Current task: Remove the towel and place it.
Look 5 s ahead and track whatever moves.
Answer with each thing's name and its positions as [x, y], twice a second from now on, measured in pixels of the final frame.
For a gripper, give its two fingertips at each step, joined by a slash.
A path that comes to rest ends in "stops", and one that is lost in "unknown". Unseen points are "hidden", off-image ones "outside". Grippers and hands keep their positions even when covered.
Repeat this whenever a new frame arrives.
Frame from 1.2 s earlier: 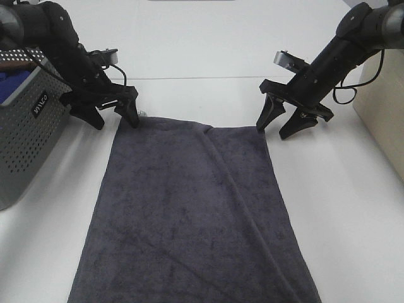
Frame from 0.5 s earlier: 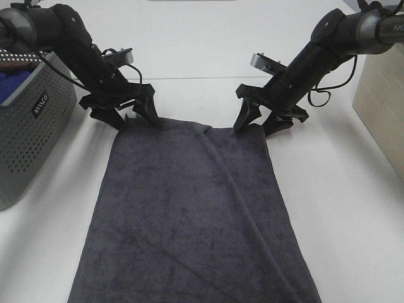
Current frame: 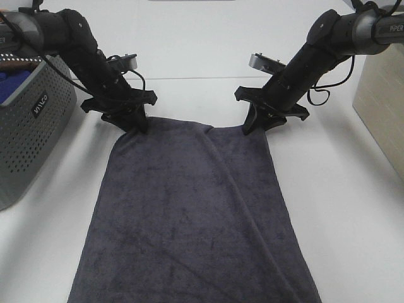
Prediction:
dark grey towel: [193, 219] [199, 208] [205, 198] [207, 190] [208, 189] [209, 194] [208, 199] stops
left gripper: [134, 131]/[145, 131] [136, 103]/[144, 103] [138, 75]/[143, 74] [137, 62]/[142, 60] [139, 58]/[145, 56] [143, 65]/[150, 62] [146, 73]/[154, 70] [137, 71]/[149, 70] [103, 53]/[135, 55] outside outside
right gripper: [246, 133]/[256, 130] [254, 106]/[261, 104] [263, 78]/[267, 77] [265, 61]/[270, 62] [265, 58]/[270, 59] [262, 67]/[268, 69] [258, 74]/[264, 77] [256, 70]/[268, 71] [275, 45]/[305, 44] [316, 13]/[353, 15] outside

